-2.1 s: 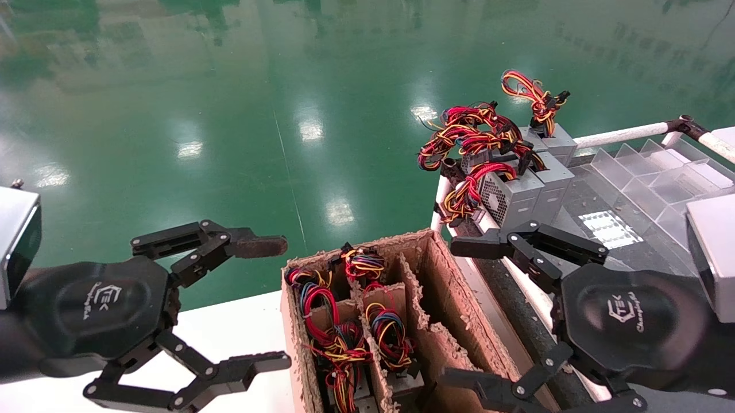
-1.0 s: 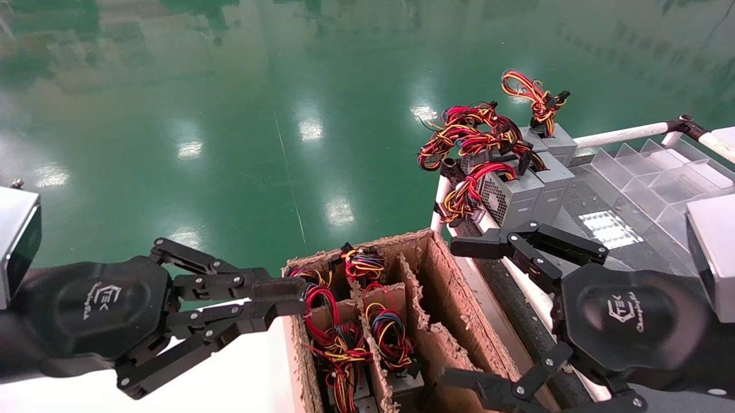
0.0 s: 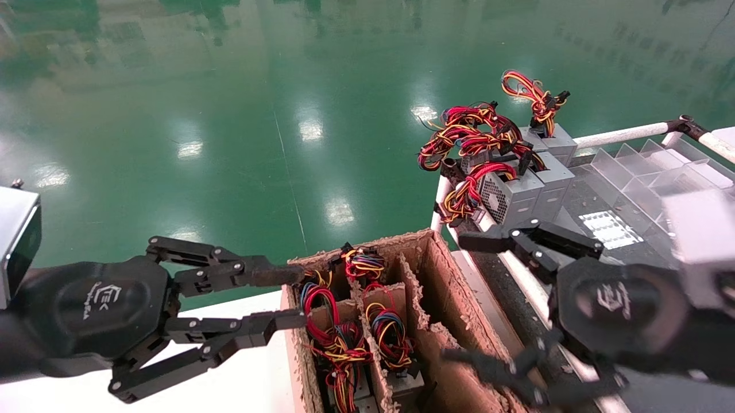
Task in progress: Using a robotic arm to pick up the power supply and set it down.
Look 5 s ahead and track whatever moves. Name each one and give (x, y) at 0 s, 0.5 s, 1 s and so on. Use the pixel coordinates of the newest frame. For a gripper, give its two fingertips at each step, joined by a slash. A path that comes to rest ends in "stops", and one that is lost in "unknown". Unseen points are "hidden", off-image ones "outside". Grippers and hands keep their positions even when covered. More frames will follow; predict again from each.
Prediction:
grey power supply with coloured cables: (396, 367) (396, 367) (396, 367) (396, 367) (396, 367) (396, 367) (394, 367) (397, 330) (425, 232) (519, 176) (593, 206)
robot's left gripper: (247, 299)/(248, 277) (238, 323)/(243, 257) (225, 344)/(233, 244) (220, 350)/(230, 240) stops
robot's right gripper: (442, 327)/(457, 250) (426, 346)/(441, 291) (394, 369)/(407, 316) (379, 364)/(393, 315) (381, 359)/(393, 317) (381, 352)/(387, 328) (379, 342)/(381, 334) (386, 287)/(388, 282) (440, 168)/(442, 164) (545, 114)/(548, 110) (617, 143)/(620, 140)

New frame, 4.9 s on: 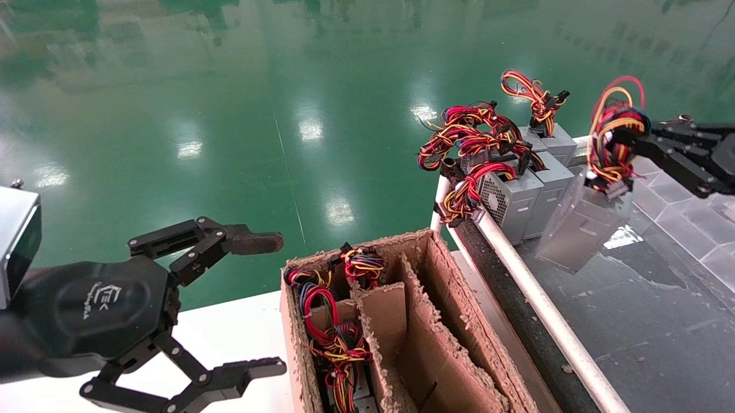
grey power supply with coloured cables: (590, 205) (604, 209) (593, 198) (583, 183) (570, 178) stops
robot's right gripper: (608, 138)/(612, 135) (627, 150)/(631, 147) (611, 141)/(615, 138) (575, 127)/(578, 125) (555, 123)/(559, 121) (566, 119)/(570, 116) (566, 116)/(579, 109) (554, 121)/(582, 103) (571, 133)/(610, 109) (593, 82)/(638, 60) (587, 67)/(631, 42)

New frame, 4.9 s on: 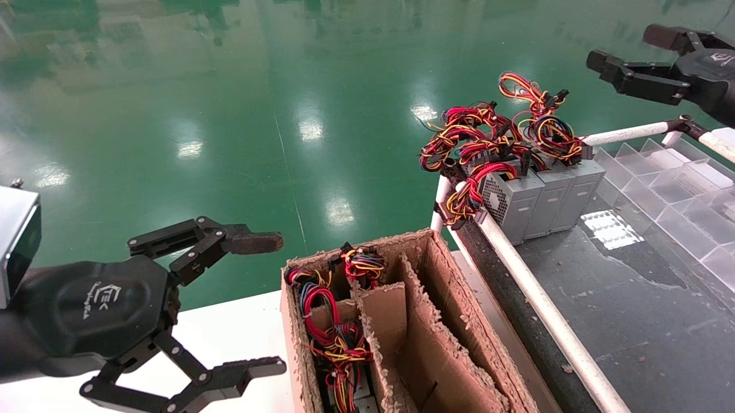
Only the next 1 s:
robot's right gripper: (592, 65)/(636, 42) (560, 87)/(600, 55) (514, 144)/(545, 99)

